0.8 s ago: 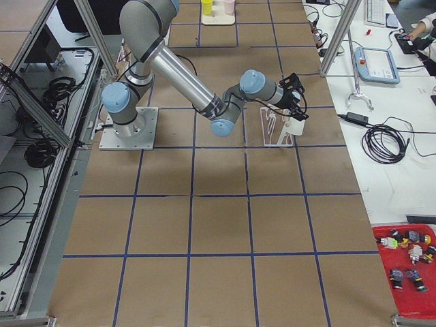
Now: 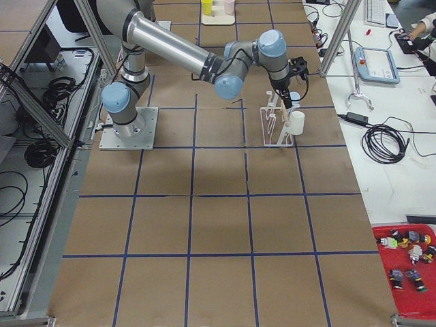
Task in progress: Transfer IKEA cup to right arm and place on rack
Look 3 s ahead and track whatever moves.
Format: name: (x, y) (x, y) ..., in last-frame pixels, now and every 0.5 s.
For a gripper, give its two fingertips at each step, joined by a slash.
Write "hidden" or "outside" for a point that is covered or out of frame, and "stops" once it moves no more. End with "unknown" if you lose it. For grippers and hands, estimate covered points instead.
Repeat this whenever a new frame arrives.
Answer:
robot's right gripper: (283, 91)/(288, 107) (267, 63)/(270, 78) (249, 37)/(251, 50) (243, 37)/(246, 51) (243, 36)/(246, 49) stops

